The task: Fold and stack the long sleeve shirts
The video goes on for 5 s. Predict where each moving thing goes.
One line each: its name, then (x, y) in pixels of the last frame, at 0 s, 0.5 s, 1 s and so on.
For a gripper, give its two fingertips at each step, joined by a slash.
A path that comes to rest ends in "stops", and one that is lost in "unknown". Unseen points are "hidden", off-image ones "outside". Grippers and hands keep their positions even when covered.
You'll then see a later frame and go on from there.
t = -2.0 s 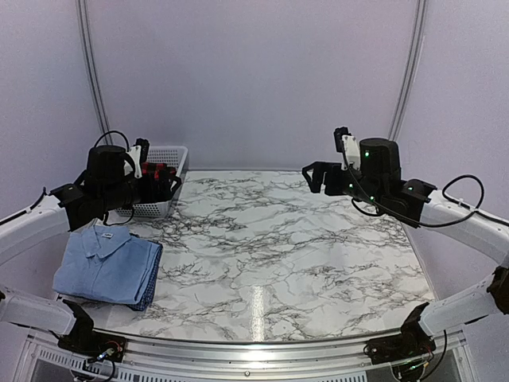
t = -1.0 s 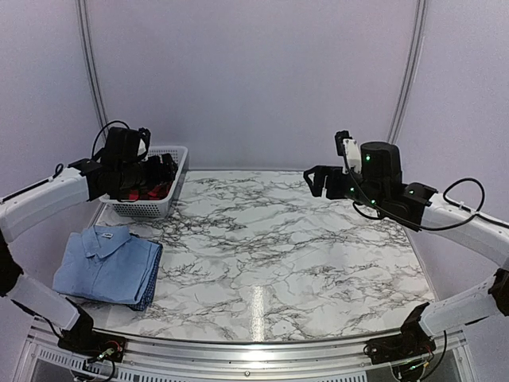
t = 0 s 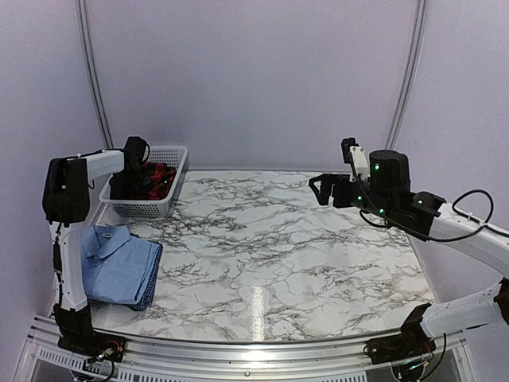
red and black plaid shirt: (153, 181) (154, 173) (165, 163) (211, 173) (252, 243) (258, 264) stops
robot's left gripper: (133, 192)/(144, 187) (138, 182)/(138, 182) (155, 125)/(155, 125) (241, 101)/(241, 101) (241, 126)/(248, 124) (219, 187)/(240, 181) (214, 268)/(232, 271) (225, 294)/(241, 300) (225, 274)/(225, 274) (229, 277)/(240, 281) (231, 292)/(243, 297)
robot's right gripper: (310, 182)/(338, 181) (310, 182)/(338, 181) (308, 184)/(336, 183) (310, 182)/(339, 181) (315, 178)/(346, 178) (300, 210)/(325, 206) (274, 279)/(293, 267) (278, 289)/(297, 278) (280, 295)/(299, 285) (290, 293)/(310, 284) (294, 297)/(311, 290)

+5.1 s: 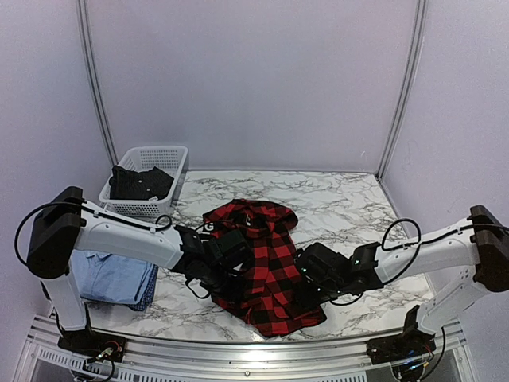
red and black plaid shirt: (258, 266) (258, 266) (259, 257) (263, 247) (277, 241) (287, 239) (284, 241) (281, 242) (288, 244) (306, 247) (308, 247)
robot's left gripper: (234, 294)/(241, 298) (237, 288)/(237, 288) (206, 231)/(206, 231) (166, 129)/(166, 129) (164, 105)/(164, 105) (176, 122)/(176, 122) (155, 100)/(155, 100) (166, 108)/(166, 108) (207, 150)/(207, 150) (200, 176)/(205, 175) (201, 203)/(220, 203)
robot's right gripper: (293, 298)/(309, 292) (298, 294)/(301, 293) (323, 256)/(323, 256) (389, 154)/(389, 154) (411, 127)/(411, 127) (391, 136)/(391, 136) (346, 197)/(358, 197) (322, 232)/(333, 234) (338, 227)/(349, 233) (354, 228)/(365, 235) (341, 217)/(354, 222)

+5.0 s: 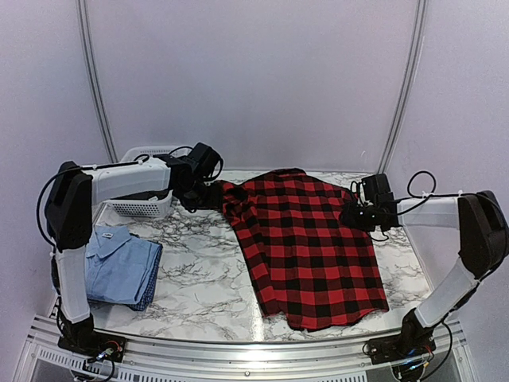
red and black plaid shirt: (308, 247) (308, 247) (308, 247) (296, 243) (296, 241) (297, 241) (297, 240) (298, 240) (298, 241) (297, 242) (293, 246)
robot's left gripper: (201, 205)/(220, 205) (221, 214)/(231, 212) (216, 211)/(216, 211) (196, 205)/(208, 202) (223, 236)/(232, 237) (249, 282)/(251, 283) (245, 303)/(246, 303) (232, 304)/(233, 305) (257, 294)/(258, 295) (241, 303)/(241, 304) (228, 311)/(229, 311)
robot's right gripper: (339, 217)/(353, 221) (318, 226)/(331, 228) (321, 233)/(334, 235) (327, 240)/(340, 241) (329, 237)/(342, 239) (328, 234)/(340, 236) (329, 233)/(341, 235) (333, 236)/(345, 238) (331, 240)/(344, 241) (332, 241)/(345, 242) (337, 246)/(351, 247)

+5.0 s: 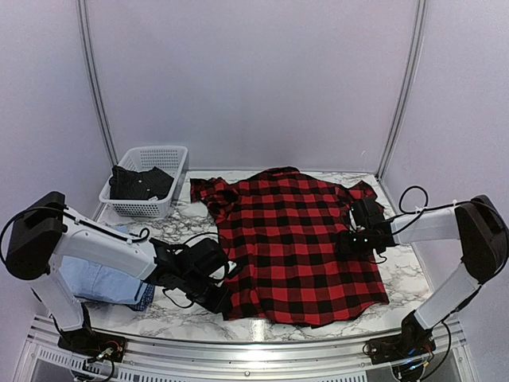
robot's left gripper: (229, 311)/(230, 311) (218, 314)/(221, 316) (203, 298)/(212, 302) (174, 253)/(183, 253) (168, 251)/(177, 251) (167, 250)/(176, 250) (165, 252)/(174, 252) (162, 246)/(172, 245) (184, 210)/(195, 208) (186, 199)/(200, 195) (188, 199)/(206, 194)
robot's right gripper: (337, 246)/(351, 247) (333, 251)/(348, 251) (285, 258)/(302, 256) (198, 304)/(212, 300) (197, 317)/(206, 315) (202, 326)/(210, 323) (205, 324)/(214, 321) (213, 319)/(214, 319) (226, 293)/(226, 293) (244, 282)/(244, 282) (243, 281)/(243, 281)

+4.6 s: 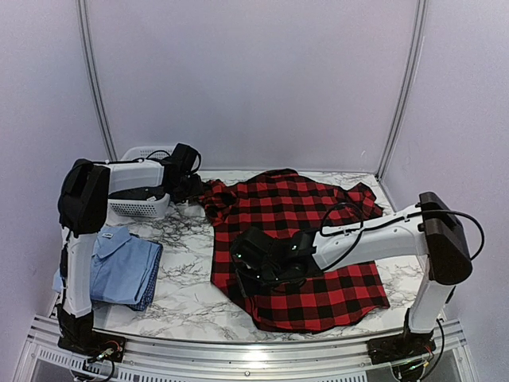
red and black plaid shirt: (293, 248) (293, 248) (293, 248) (293, 248) (293, 248) (293, 248) (294, 247) (300, 246) (306, 247) (311, 248) (312, 250)
robot's left gripper: (185, 197)/(201, 192) (189, 200)/(205, 195) (197, 192)/(198, 192) (193, 195)/(203, 192) (198, 196)/(199, 195) (200, 187)/(200, 187) (210, 148)/(210, 148) (241, 108)/(241, 108) (260, 96)/(260, 96) (279, 95)/(279, 95) (286, 107)/(286, 107)
robot's right gripper: (245, 281)/(245, 281) (244, 281)/(244, 281) (246, 281)/(246, 281) (246, 282)/(246, 282) (248, 283)/(248, 283) (252, 283)/(252, 283) (270, 283)/(270, 283) (277, 291)/(277, 291) (289, 304)/(289, 304) (290, 313)/(290, 313) (294, 315)/(294, 315)

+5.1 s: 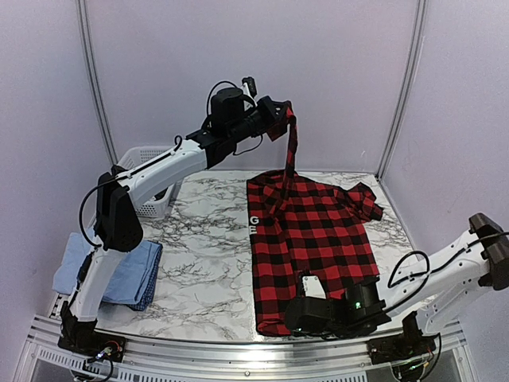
red and black plaid shirt: (312, 250) (313, 251) (313, 251) (313, 254) (313, 254) (313, 254) (313, 254) (312, 254) (307, 253) (279, 250) (274, 249)
robot's left gripper: (286, 107)/(286, 107) (289, 132)/(289, 132) (283, 138)/(283, 138) (272, 202)/(272, 202) (272, 244)/(273, 244) (255, 237)/(276, 241) (240, 235)/(249, 234) (250, 240)/(252, 240) (245, 238)/(245, 238) (216, 229)/(217, 229) (198, 228)/(207, 229)
robot's right gripper: (293, 317)/(294, 317) (294, 295)/(312, 295) (323, 246)/(342, 250) (317, 234)/(335, 237) (310, 235)/(328, 236) (308, 235)/(326, 236) (303, 237)/(321, 237) (302, 238)/(320, 238) (301, 239)/(318, 239) (294, 243)/(311, 243) (283, 245)/(300, 242)

